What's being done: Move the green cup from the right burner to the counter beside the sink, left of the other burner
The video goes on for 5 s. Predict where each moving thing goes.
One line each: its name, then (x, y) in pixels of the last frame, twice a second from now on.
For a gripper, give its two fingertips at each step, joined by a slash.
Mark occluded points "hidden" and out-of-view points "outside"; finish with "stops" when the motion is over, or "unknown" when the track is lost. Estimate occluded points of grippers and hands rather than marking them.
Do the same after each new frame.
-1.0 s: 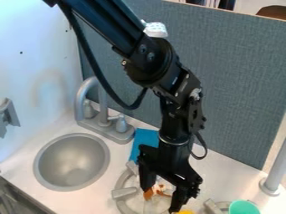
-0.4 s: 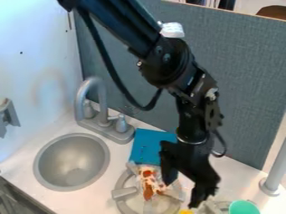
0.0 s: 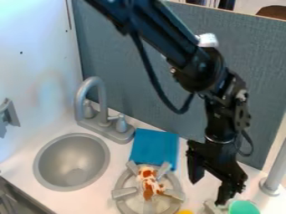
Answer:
green plastic cup: (242, 212) (242, 212) (243, 212) (242, 212) (219, 210) (172, 201) (125, 193) (88, 185) (90, 185) (94, 187) (98, 190)
black robot gripper: (194, 183)/(219, 205) (207, 193)/(227, 208) (221, 203)/(235, 211) (230, 211)/(240, 212) (207, 210)/(215, 210) (159, 199)/(166, 200) (111, 188)/(117, 189) (73, 179)/(78, 181) (75, 180)/(82, 180) (78, 183)/(87, 184) (81, 187)/(94, 191)

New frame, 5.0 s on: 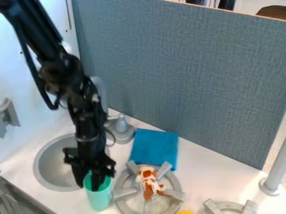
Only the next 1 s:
black robot gripper: (81, 187)/(94, 191) (98, 164)/(120, 176) (155, 181)/(174, 206)

